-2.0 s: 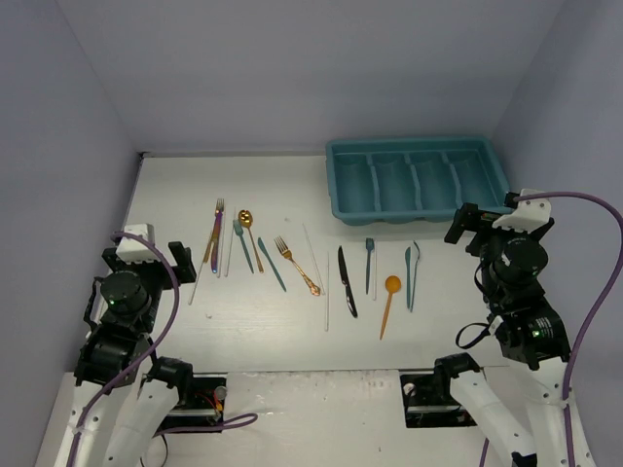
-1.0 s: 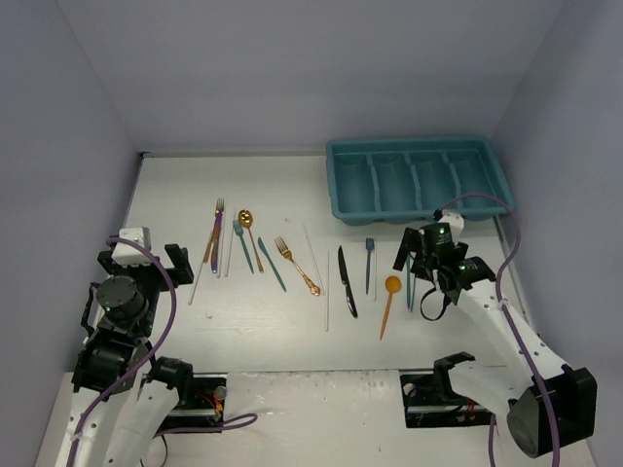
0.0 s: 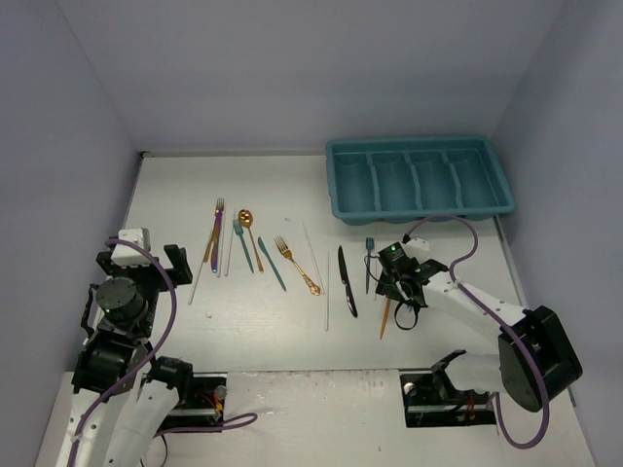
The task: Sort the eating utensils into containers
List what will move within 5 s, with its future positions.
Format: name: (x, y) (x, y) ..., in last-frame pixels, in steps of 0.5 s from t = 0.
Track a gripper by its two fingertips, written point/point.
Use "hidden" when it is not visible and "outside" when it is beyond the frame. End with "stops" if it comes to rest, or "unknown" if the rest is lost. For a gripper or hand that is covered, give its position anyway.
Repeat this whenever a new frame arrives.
orange plastic spoon: (389, 303) (389, 300) (389, 280) (440, 200) (494, 169) hidden (466, 185) stops
robot's left gripper: (142, 253)/(182, 248) (142, 253)/(183, 248) (141, 253)/(182, 248) (138, 254)/(179, 248) (137, 255)/(178, 249) (141, 254)/(182, 249) (151, 253)/(191, 249) (198, 235)/(230, 227) (229, 229)/(258, 222) (245, 228)/(266, 223) (249, 231)/(259, 228)
robot's right gripper: (384, 291)/(400, 296) (384, 295)/(395, 299) (389, 284)/(393, 285) (441, 190)/(445, 191) (492, 165)/(495, 165) (477, 172)/(481, 172) (467, 167)/(484, 164) (467, 121)/(490, 128) (413, 196)/(431, 203) (402, 212)/(422, 217) (402, 220)/(423, 224)

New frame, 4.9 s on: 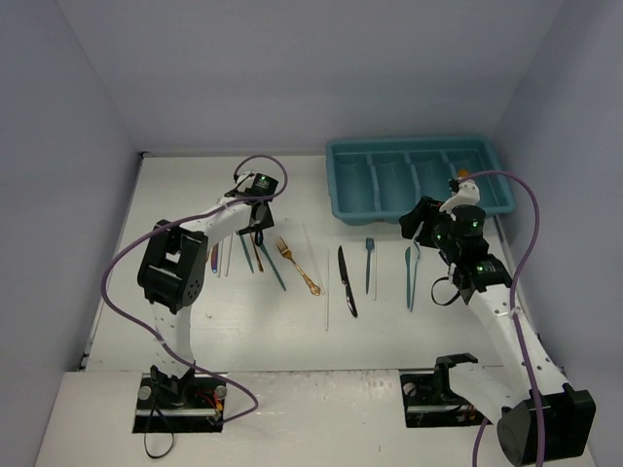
gold metal spoon: (250, 237) (252, 237) (253, 237) (257, 189) (296, 191) (304, 198) (309, 202) (377, 177) (430, 158) hidden hidden
robot's left gripper: (249, 230)/(261, 227) (249, 234)/(258, 232) (252, 232)/(254, 231) (253, 186)/(255, 185) (293, 181)/(295, 181) (302, 185)/(303, 185) (311, 194)/(313, 193) (284, 201)/(311, 196) (202, 217)/(236, 209) (180, 235)/(217, 230) (181, 237)/(218, 232)
robot's right gripper: (402, 219)/(423, 223) (401, 227)/(423, 231) (399, 230)/(421, 234) (355, 231)/(378, 228) (295, 237)/(317, 225) (295, 232)/(313, 224) (303, 228)/(308, 226) (321, 220)/(324, 219) (442, 170)/(445, 170) (472, 173)/(475, 173) (469, 189)/(472, 189)

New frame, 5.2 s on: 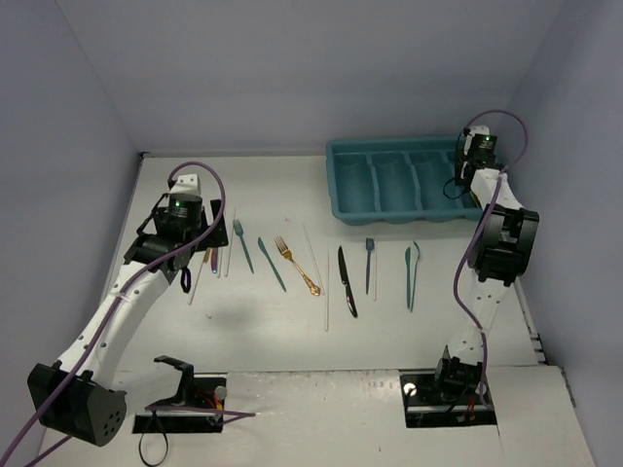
shiny blue metal fork: (416, 274) (416, 274) (416, 274) (416, 274) (417, 274) (417, 264) (402, 200) (390, 174) (390, 182) hidden (389, 184)
robot's right gripper: (464, 181)/(480, 180) (447, 170)/(471, 175) (415, 249)/(437, 256) (410, 265)/(427, 271) (418, 266)/(424, 269) (420, 263)/(423, 264) (398, 170)/(400, 171) (387, 174)/(389, 174) (385, 170)/(396, 170) (367, 194)/(382, 194) (365, 249)/(374, 250)

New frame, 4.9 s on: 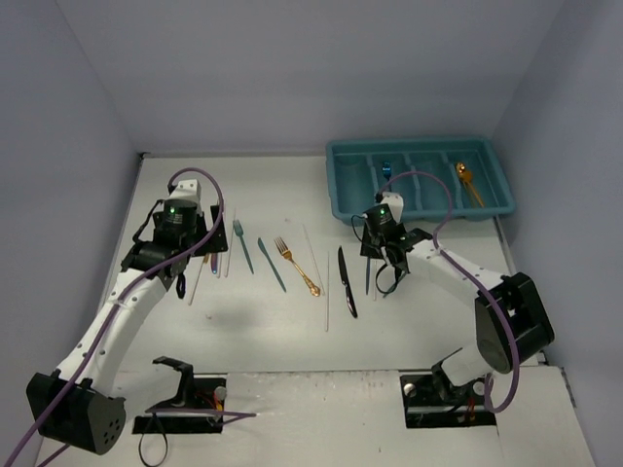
dark blue plastic fork: (369, 264) (368, 264) (365, 260) (357, 241) (378, 204) (391, 186) hidden (389, 189) (389, 189) (389, 189) hidden
ornate gold fork: (297, 266) (297, 266) (297, 266) (297, 266) (297, 266) (297, 266) (297, 266) (297, 266) (296, 265) (294, 262) (360, 176)
robot's left gripper: (184, 241)/(221, 237) (184, 241)/(221, 237) (184, 241)/(221, 237) (184, 241)/(221, 237) (184, 241)/(220, 237) (181, 240)/(218, 237) (166, 243)/(205, 239) (149, 255)/(190, 248) (152, 255)/(192, 249) stops
robot's right gripper: (366, 247)/(377, 248) (364, 259)/(371, 260) (364, 254)/(368, 254) (349, 252)/(352, 251) (395, 174)/(398, 174) (388, 181)/(400, 180) (322, 193)/(342, 183) (297, 265)/(311, 254) (293, 274)/(301, 268) (293, 264)/(295, 262) (342, 178)/(345, 178)

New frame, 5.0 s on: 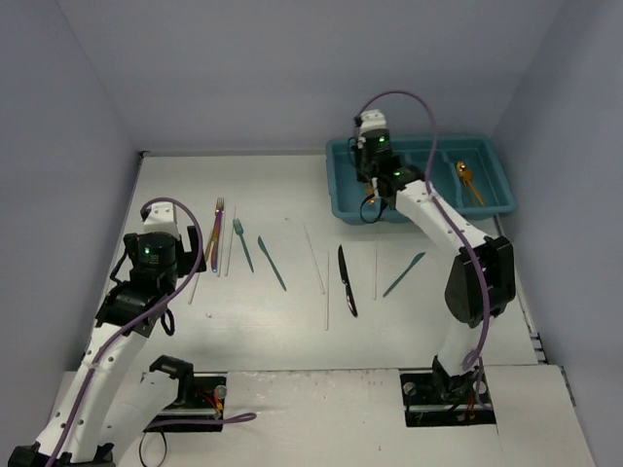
ornate gold fork: (365, 170) (388, 181) stops
teal plastic fork: (243, 244) (243, 244) (243, 244) (243, 244) (244, 244) (244, 241) (281, 209) (314, 208) (321, 213) (325, 211) hidden
robot's left gripper: (154, 255)/(194, 250) (161, 256)/(200, 252) (204, 256)/(238, 251) (233, 247)/(255, 242) (237, 246)/(247, 244) (243, 236)/(245, 236) (280, 203)/(282, 202) (314, 204)/(316, 203) (321, 207)/(323, 206) (301, 216)/(324, 212) (207, 226)/(241, 220)
robot's right gripper: (362, 168)/(365, 167) (386, 183)/(393, 182) (395, 161)/(412, 162) (411, 206)/(430, 209) (409, 218)/(429, 220) (393, 224)/(412, 225) (341, 237)/(361, 233) (308, 243)/(328, 235) (314, 232)/(325, 229) (324, 224)/(328, 223) (396, 182)/(400, 182)

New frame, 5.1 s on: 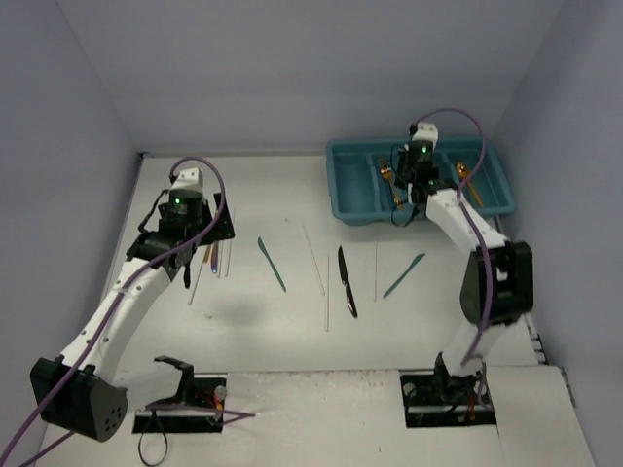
plain gold fork: (213, 230) (213, 230) (213, 230) (213, 230) (213, 230) (213, 230) (213, 230) (211, 221) (210, 208) (213, 200) (227, 185)
iridescent purple knife: (216, 242) (216, 242) (216, 242) (216, 242) (216, 242) (216, 242) (215, 242) (209, 245) (202, 249) stops
white chopstick: (199, 273) (199, 273) (199, 273) (199, 273) (199, 273) (199, 273) (199, 273) (194, 275) (188, 278) stops
robot's left gripper: (194, 231)/(229, 225) (187, 243)/(222, 239) (188, 232)/(216, 229) (201, 224)/(217, 222) (209, 212)/(228, 209) (211, 205)/(230, 203) (213, 204)/(225, 203) (215, 203)/(220, 203) (206, 172)/(212, 171) (210, 166)/(216, 165) (236, 143)/(243, 141)
robot's right gripper: (402, 175)/(405, 175) (393, 184)/(408, 184) (398, 172)/(416, 174) (386, 213)/(403, 214) (384, 214)/(402, 215) (383, 217)/(401, 218) (381, 218)/(398, 219) (380, 219)/(397, 220) (377, 220)/(394, 220) (368, 222)/(385, 221) (325, 215)/(345, 206)

